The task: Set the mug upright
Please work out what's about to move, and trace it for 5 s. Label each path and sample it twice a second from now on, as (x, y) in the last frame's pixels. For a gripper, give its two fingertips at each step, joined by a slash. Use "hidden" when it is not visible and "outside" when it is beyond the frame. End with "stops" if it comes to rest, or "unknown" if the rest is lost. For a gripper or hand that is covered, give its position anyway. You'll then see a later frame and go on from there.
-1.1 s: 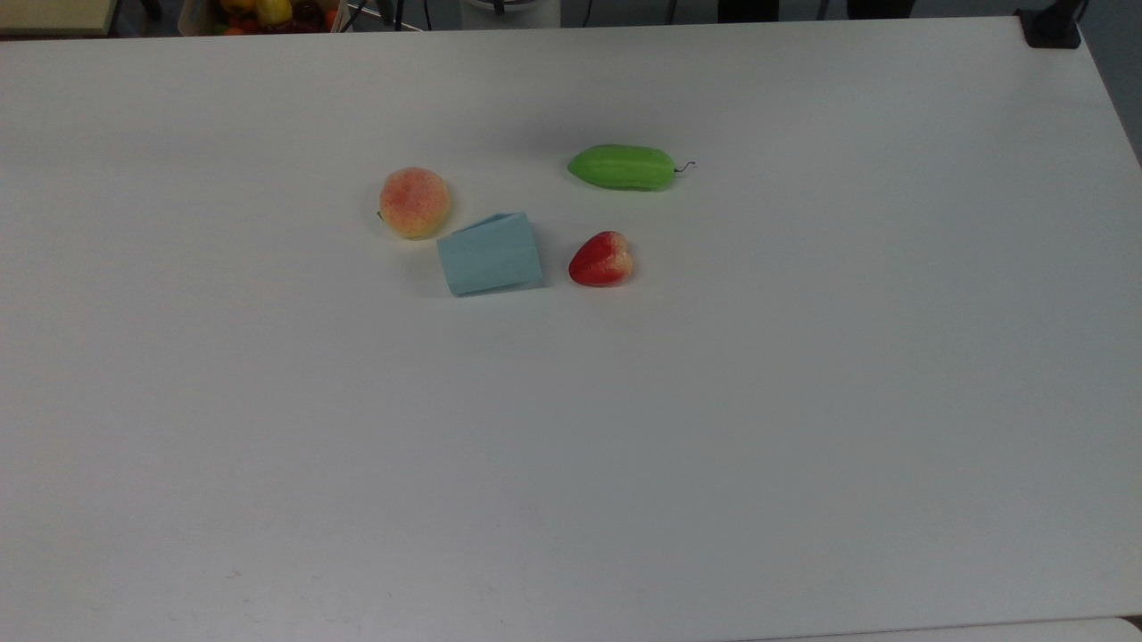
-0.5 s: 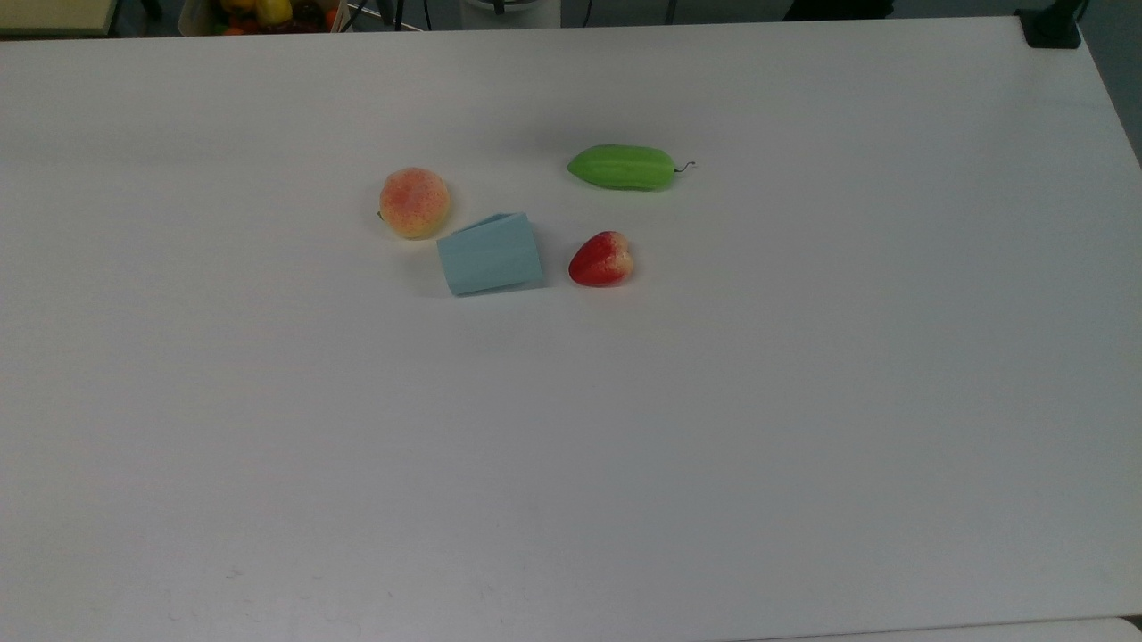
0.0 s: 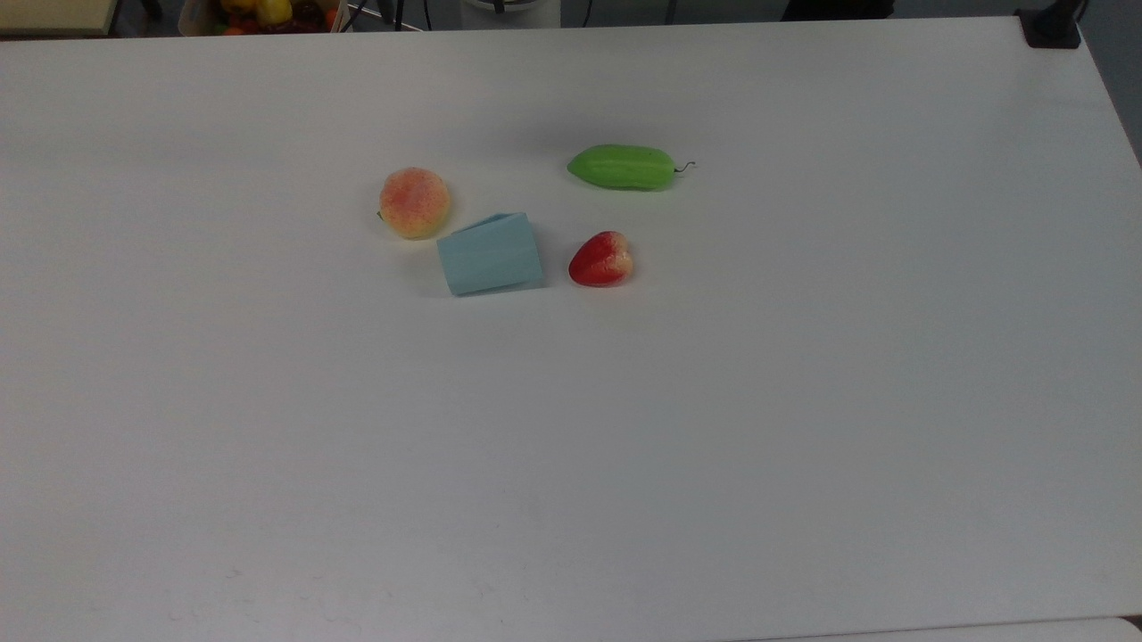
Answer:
light blue hexagonal mug: (491, 255) (491, 255) (491, 255) (491, 255) (491, 255) (491, 255) (489, 256) (482, 260) (490, 253) (523, 237) (501, 190)
gripper: (393, 17)/(494, 7) (435, 18)/(536, 8) (527, 56)/(624, 65) (546, 132)/(629, 149) (518, 182)/(587, 202) (490, 211)/(554, 236) (450, 230)/(510, 257) (456, 245)/(482, 256) (459, 247)/(465, 250) (488, 239)/(495, 241) (464, 201)/(472, 203)

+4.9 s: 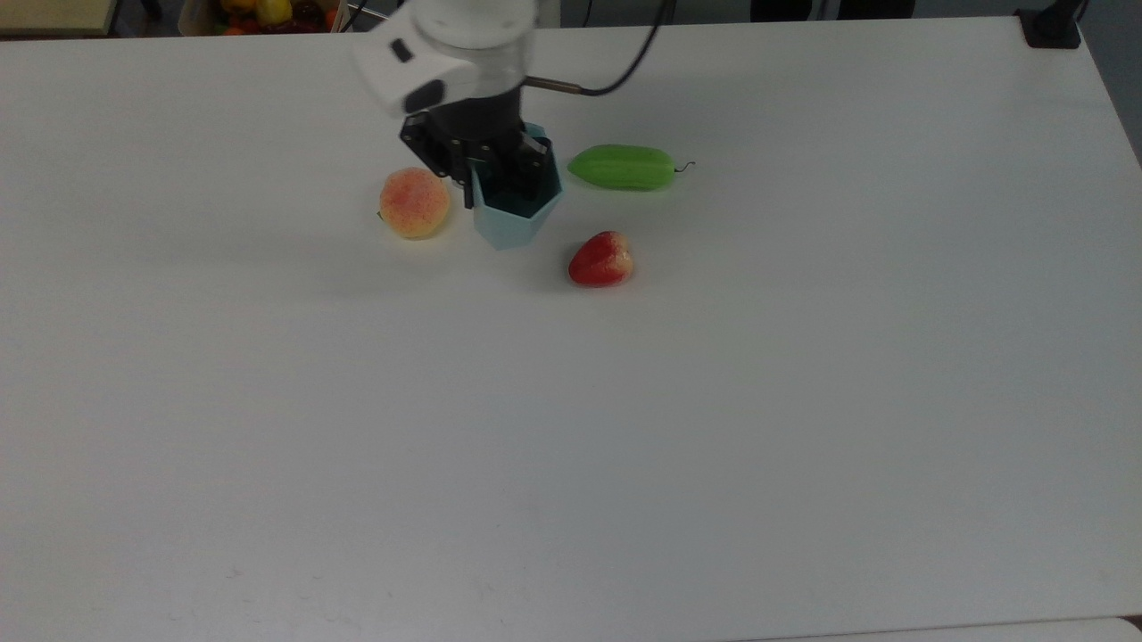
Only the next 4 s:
light blue hexagonal mug: (514, 189) (404, 204) (366, 278) (388, 296) (397, 301) stops
gripper: (472, 201)/(480, 203) (371, 221)/(378, 222) (335, 298)/(343, 298) (360, 322)/(367, 321) (346, 332)/(387, 324) (303, 301)/(392, 286) (314, 82)/(407, 74) outside outside

